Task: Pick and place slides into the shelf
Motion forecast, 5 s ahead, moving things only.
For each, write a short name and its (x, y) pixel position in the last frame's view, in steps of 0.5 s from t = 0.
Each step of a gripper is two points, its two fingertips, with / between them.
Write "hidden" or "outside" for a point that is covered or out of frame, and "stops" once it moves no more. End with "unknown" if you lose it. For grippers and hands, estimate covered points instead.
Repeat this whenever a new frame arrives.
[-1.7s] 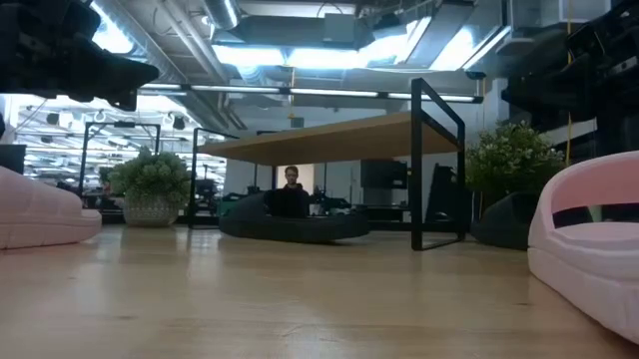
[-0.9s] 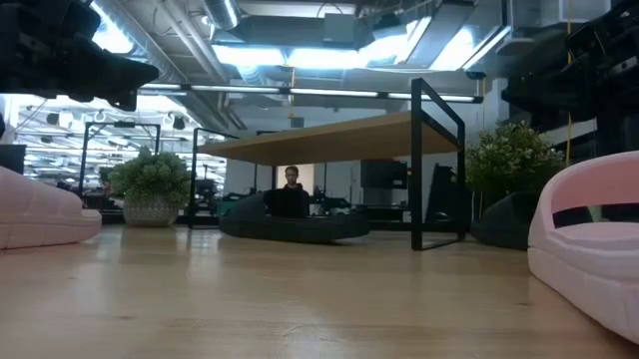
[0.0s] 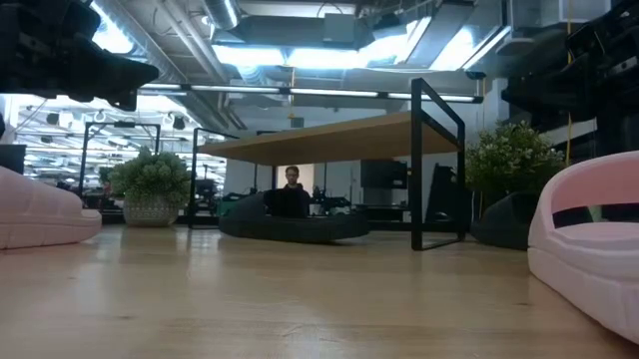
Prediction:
robot's left gripper: (156, 75)/(156, 75) (156, 75)/(156, 75) (156, 75)/(156, 75) (157, 72)/(157, 72) (165, 53)/(165, 53) (189, 54)/(189, 54) (219, 99)/(219, 99) (215, 136)/(215, 136) (238, 124)/(238, 124) (258, 127)/(258, 127) (275, 114)/(275, 114)
robot's right gripper: (507, 93)/(502, 96) (507, 93)/(502, 96) (507, 93)/(502, 96) (507, 92)/(502, 96) (516, 58)/(510, 63) (520, 34)/(519, 34) (501, 54)/(500, 55) (497, 72)/(495, 74) (494, 81)/(493, 82) (495, 81)/(492, 83) (494, 94)/(491, 96)

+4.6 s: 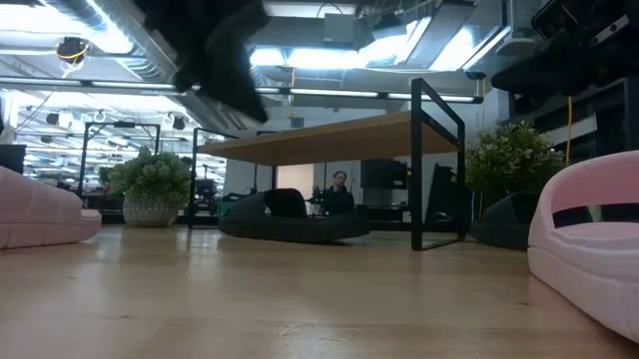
robot's left gripper: (268, 119)/(268, 119) (272, 115)/(272, 115) (291, 139)/(291, 139) (293, 138)/(293, 138) (289, 149)/(290, 149) (283, 150)/(299, 156) (278, 168)/(295, 175) (273, 180)/(287, 187) (272, 180)/(285, 188) (262, 186)/(274, 195) (250, 195)/(262, 204)
robot's right gripper: (495, 81)/(492, 83) (493, 98)/(491, 100) (488, 100)/(485, 101) (492, 111)/(489, 113) (495, 117)/(492, 119) stops

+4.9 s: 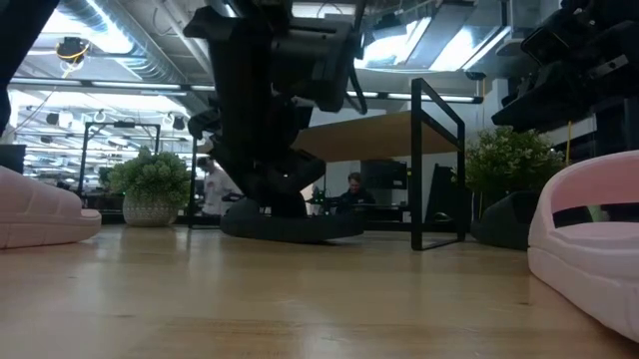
black slide sandal: (289, 219) (284, 218) (265, 212) (238, 206) (194, 175) (164, 142) (184, 105) (204, 68) (223, 39) (238, 45) (248, 46)
robot's left gripper: (250, 195)/(262, 204) (251, 197)/(252, 198) (233, 192)/(233, 192) (216, 182)/(216, 182) (191, 155)/(191, 155) (170, 123)/(170, 123) (180, 93)/(180, 93) (195, 68)/(195, 68) (223, 27)/(223, 27) (234, 31)/(234, 31) (252, 39)/(252, 39)

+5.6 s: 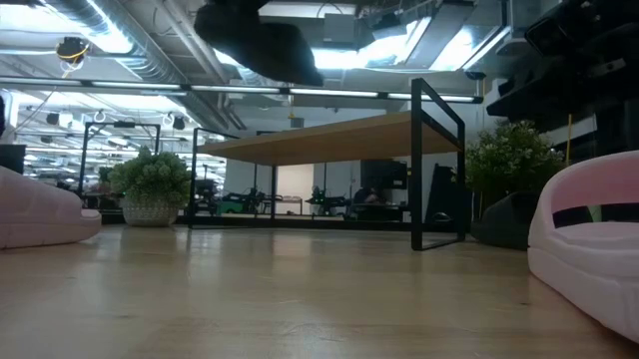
black slide sandal: (261, 47) (278, 47) (293, 47) (296, 58) (296, 79) (288, 92) (285, 95) (283, 97) (273, 100) (260, 100) (259, 104)
robot's left gripper: (257, 33)/(257, 33) (283, 32)/(283, 32) (291, 40)/(291, 40) (302, 57)/(302, 57) (289, 66)/(289, 66) (281, 83)/(281, 83) (277, 88)/(277, 88) (275, 90)/(275, 90) (264, 95)/(264, 95) (255, 92)/(255, 92) (251, 97)/(251, 97)

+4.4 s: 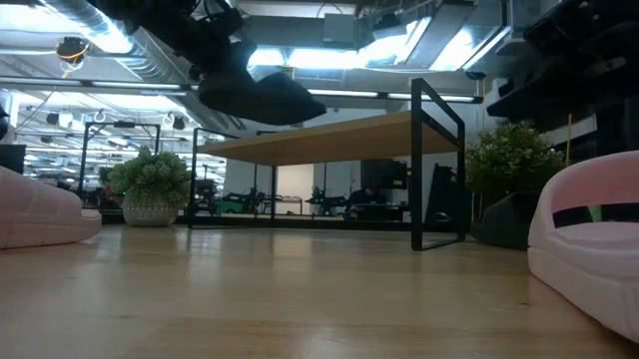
black slide sandal: (261, 99) (260, 103) (255, 109) (254, 115) (252, 121) (249, 125) (245, 127) (242, 128) stops
robot's left gripper: (256, 92)/(256, 92) (252, 95)/(252, 95) (251, 100)/(251, 100) (250, 104)/(250, 104) (252, 116)/(252, 116) (251, 117)/(251, 117) (247, 122)/(247, 122) (246, 122)/(246, 122) (244, 122)/(244, 122) (242, 120)/(245, 123) (240, 119)/(245, 124)
robot's right gripper: (491, 111)/(488, 112) (488, 105)/(486, 106) (489, 105)/(486, 106) (486, 99)/(483, 100) stops

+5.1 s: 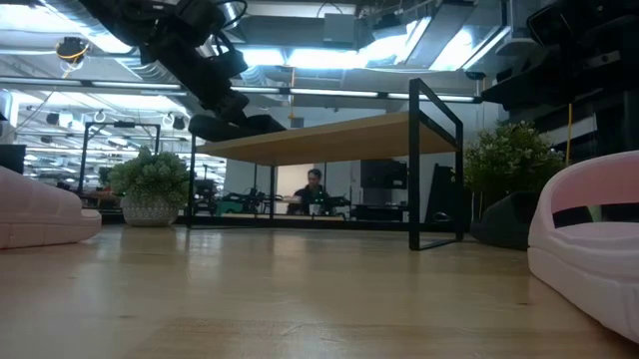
robot's left gripper: (240, 119)/(246, 124) (243, 120)/(248, 126) (241, 123)/(246, 129) (241, 118)/(246, 126) (240, 117)/(245, 125) (244, 111)/(249, 118) (238, 96)/(243, 102) (230, 44)/(235, 44) (225, 54)/(225, 54) (207, 59)/(207, 59) (175, 61)/(175, 61)
robot's right gripper: (485, 96)/(482, 97) (485, 96)/(482, 97) (485, 96)/(482, 97) (485, 96)/(482, 97) (485, 96)/(482, 97) (485, 96)/(482, 97) (486, 96)/(483, 97) (485, 96)/(483, 97) (487, 67)/(487, 68) outside (531, 45)/(530, 46)

